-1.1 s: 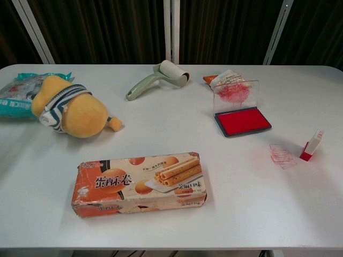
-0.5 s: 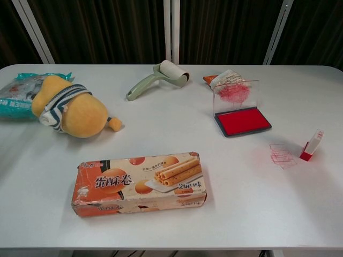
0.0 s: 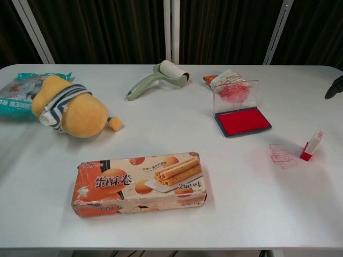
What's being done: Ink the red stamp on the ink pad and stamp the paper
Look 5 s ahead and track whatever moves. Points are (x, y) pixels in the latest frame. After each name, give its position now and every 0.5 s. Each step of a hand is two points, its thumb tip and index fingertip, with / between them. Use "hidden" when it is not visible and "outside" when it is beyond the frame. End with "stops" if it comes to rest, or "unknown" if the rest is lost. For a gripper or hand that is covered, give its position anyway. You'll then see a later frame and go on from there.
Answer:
red and white stamp: (312, 145) (312, 145) (312, 145) (312, 145) (311, 145) (309, 143) (306, 135) (265, 110) (254, 112) (252, 113) (255, 106)
right robot hand: (342, 119)/(326, 97) (338, 140)/(310, 123) (323, 143)/(305, 131) (320, 146)/(306, 136) (316, 148)/(306, 140) (313, 146)/(306, 140) (309, 138)/(303, 131) (266, 112)/(262, 105) (254, 114)/(249, 107) (251, 115)/(246, 108) (255, 109)/(249, 101)

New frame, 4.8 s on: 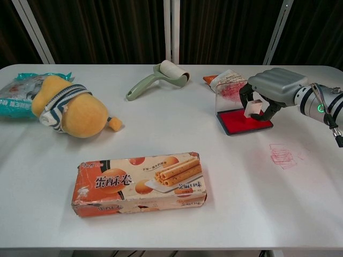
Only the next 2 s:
red and white stamp: (252, 112) (259, 96) (295, 137) (300, 153) (301, 157)
right robot hand: (251, 116)/(246, 108) (259, 99)/(254, 90) (296, 141)/(290, 133) (301, 157)/(295, 149) (302, 163)/(292, 154)

